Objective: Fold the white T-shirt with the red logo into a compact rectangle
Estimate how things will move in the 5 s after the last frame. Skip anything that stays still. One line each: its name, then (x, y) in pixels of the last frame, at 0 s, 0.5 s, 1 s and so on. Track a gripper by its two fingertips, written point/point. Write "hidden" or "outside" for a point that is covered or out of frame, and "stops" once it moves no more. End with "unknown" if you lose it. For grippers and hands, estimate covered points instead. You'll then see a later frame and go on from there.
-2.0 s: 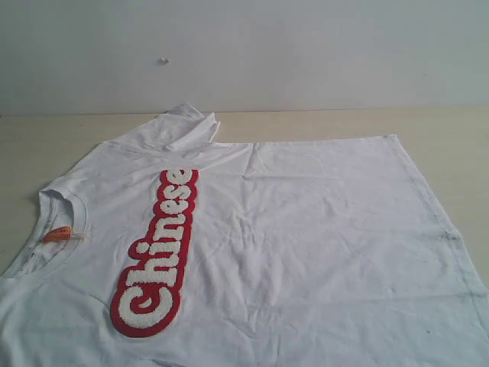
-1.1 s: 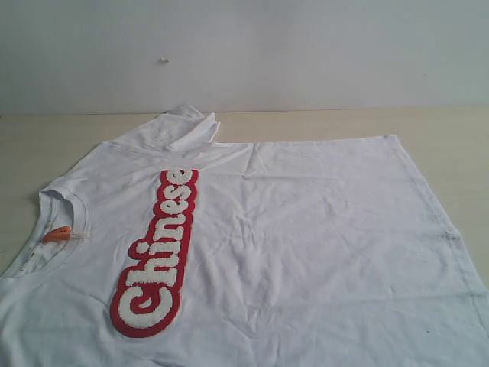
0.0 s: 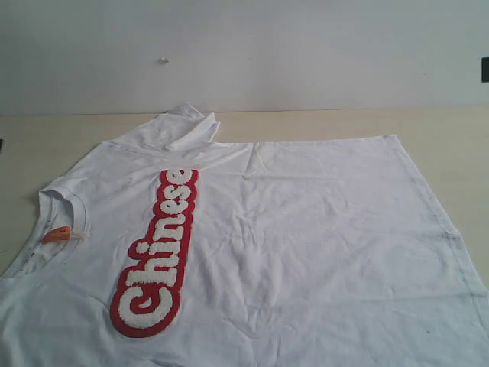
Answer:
robot's left gripper: outside (12, 214)/(11, 214) (14, 194)/outside (48, 207)/(16, 265) (49, 211)/(20, 265) (49, 222)/(21, 275) (54, 217)/(34, 269) (49, 219)/(24, 271) stops
robot's right gripper: outside (456, 165)/(459, 160) (450, 198)/(454, 166) (445, 193)/(450, 161) (445, 193)/(450, 161) (445, 193)/(450, 161) (444, 193)/(447, 161) (458, 212)/(455, 179) (439, 232)/(436, 194) (443, 226)/(441, 185) (448, 251)/(430, 191)

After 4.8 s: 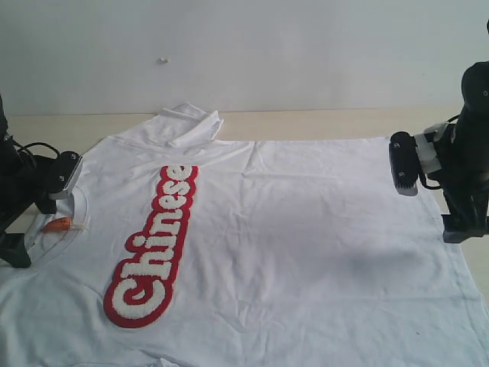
robot's left gripper: (48, 219)/(22, 271) (48, 219)/(22, 271) (48, 219)/(22, 271) (48, 219)/(22, 271) (48, 219)/(22, 271) (48, 219)/(23, 271) (44, 224)/(28, 259) (36, 239)/(34, 242) stops
robot's right gripper: (449, 241)/(438, 181) (444, 238)/(426, 185) (447, 242)/(433, 191) (443, 245)/(430, 196) (443, 246)/(430, 196) (443, 246)/(430, 196) (443, 246)/(430, 196) (443, 247)/(430, 197) (443, 247)/(430, 197) (443, 247)/(430, 197) (439, 234)/(435, 216)

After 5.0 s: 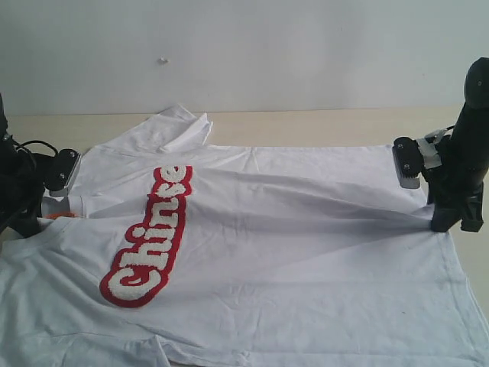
white T-shirt with red logo: (238, 253) (237, 253) (237, 253) (226, 245) (211, 188) (206, 93) (201, 83) (201, 107) (203, 134) (214, 143) (212, 196)
robot's left gripper: (35, 240)/(34, 243) (35, 240)/(34, 243) (36, 243)/(34, 246) (28, 226)/(27, 229) outside outside outside outside outside outside outside
robot's right gripper: (439, 234)/(435, 216) (437, 227)/(436, 224) (436, 227)/(436, 224) (437, 216)/(436, 213) (461, 128)/(461, 124) outside outside outside (440, 98)/(441, 94) (459, 23)/(460, 18) (455, 98)/(456, 93)

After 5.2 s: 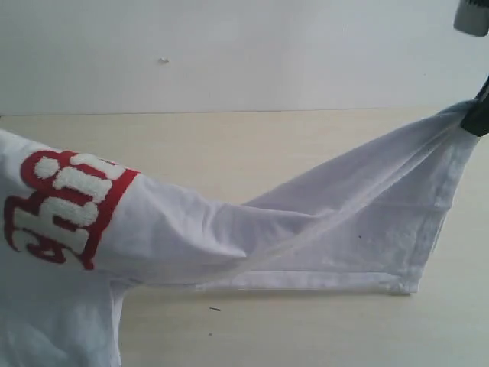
white T-shirt with red logo: (206, 232) (197, 196) (188, 159) (216, 178) (225, 196) (206, 212) (186, 229) (186, 210) (186, 215) (186, 215) (180, 228)
robot's left gripper: outside (34, 95)/(35, 100) outside outside outside outside outside outside/(33, 120) outside/(7, 103) (72, 243)/(72, 244) (57, 307)/(57, 308)
robot's right gripper: (459, 130)/(461, 125) (393, 107)/(395, 104) (405, 89)/(407, 86) (470, 36)/(474, 33) outside (466, 187)/(470, 184) (403, 142)/(405, 139) (376, 97)/(399, 82) (393, 83)/(398, 81) (372, 161)/(372, 161) (374, 188)/(375, 188)

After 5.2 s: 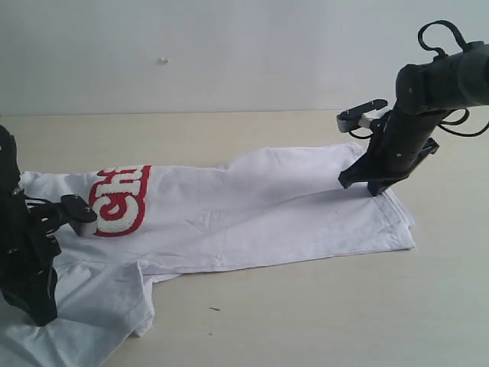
white T-shirt with red logo: (177, 234) (177, 241) (177, 240) (177, 237) (182, 235) (186, 233) (186, 232) (192, 231) (199, 229) stops
robot's left gripper: (45, 327)/(45, 327) (89, 193)/(90, 193) (117, 185)/(118, 185) (109, 168)/(110, 168) (53, 190)/(53, 190) (42, 189)/(43, 189) (98, 163)/(98, 164) (101, 175)/(102, 175) (77, 163)/(77, 163) (70, 196)/(70, 197) (138, 304)/(163, 355)
robot's right gripper: (376, 195)/(377, 195) (382, 206)/(382, 206) (371, 172)/(371, 172) (362, 171)/(362, 171) (375, 165)/(375, 165) (386, 162)/(387, 162) (353, 160)/(353, 160) (363, 165)/(363, 165) (385, 163)/(385, 163) (412, 137)/(412, 137) (431, 146)/(432, 146)

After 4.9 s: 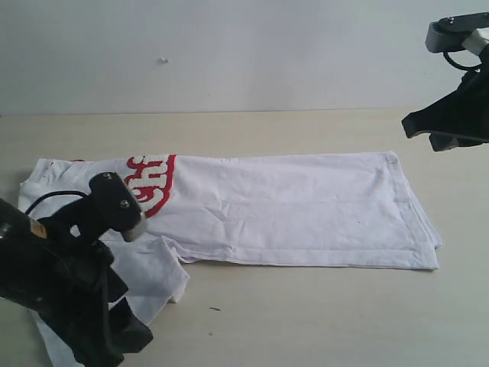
white T-shirt with red logo: (199, 229) (198, 229) (204, 227) (215, 222) (228, 217) stops
robot's left gripper: (122, 299)/(146, 348) (144, 301)/(168, 341) (131, 339)/(133, 343) (104, 242)/(105, 246) (174, 186)/(171, 193) (161, 163)/(158, 193) (160, 235)/(160, 235) (167, 239)/(167, 240) (192, 196)/(192, 197) (174, 163)/(178, 172) (148, 239)/(149, 239)
robot's right gripper: (431, 146)/(432, 146) (430, 140)/(431, 140) (430, 139)/(430, 139) (426, 137)/(426, 137) (424, 135)/(424, 135) (423, 132)/(424, 132) (423, 131)/(423, 131) (419, 131)/(419, 131) stops

